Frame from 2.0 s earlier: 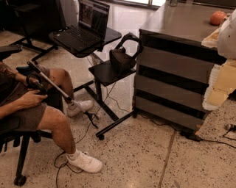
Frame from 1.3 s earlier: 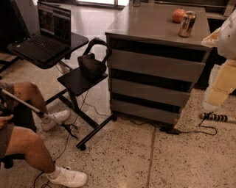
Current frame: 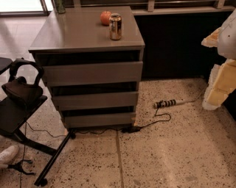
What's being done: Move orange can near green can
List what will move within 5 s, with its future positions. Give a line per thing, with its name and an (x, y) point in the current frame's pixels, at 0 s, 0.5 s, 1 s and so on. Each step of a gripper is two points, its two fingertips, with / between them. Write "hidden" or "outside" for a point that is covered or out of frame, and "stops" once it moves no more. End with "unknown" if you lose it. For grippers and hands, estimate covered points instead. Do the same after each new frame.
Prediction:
orange can: (115, 27) (136, 30) (145, 37) (148, 45) (151, 53) (155, 64) (159, 76) (177, 87) (178, 88) (149, 88) (149, 88)

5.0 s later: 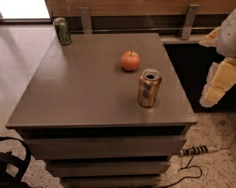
robot gripper: (205, 104)/(200, 43) (196, 100)/(196, 47) (183, 98)/(186, 51) (171, 102)/(176, 58) (159, 106)/(166, 65) (153, 106)/(160, 68) (149, 102)/(156, 65) (143, 93)/(148, 69) (140, 88)/(145, 71) stops

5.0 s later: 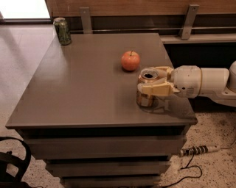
orange can: (147, 87) (154, 72) (161, 47) (159, 23) (145, 4) (128, 1) (114, 0) (111, 0) (105, 0) (101, 5) (98, 11)
robot gripper: (139, 87)/(143, 71) (147, 71)/(151, 55) (153, 44)/(158, 29) (151, 18)/(157, 8) (138, 0)/(144, 0) (120, 0)/(127, 0) (104, 0)/(112, 0) (100, 0)/(109, 0) (94, 0)/(103, 0) (90, 1)/(98, 0) (88, 4)/(96, 0)

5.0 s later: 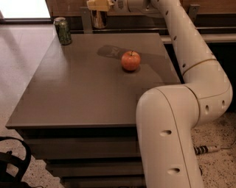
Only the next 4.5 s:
orange can: (98, 11) (95, 17) (88, 22) (86, 25) (82, 32) (80, 34) (79, 37) stops
robot gripper: (88, 4)/(96, 0) (85, 11)/(91, 3) (79, 17)/(85, 9) (77, 20)/(83, 11) (72, 27)/(79, 19) (71, 29)/(77, 21) (70, 32)/(76, 24) stops

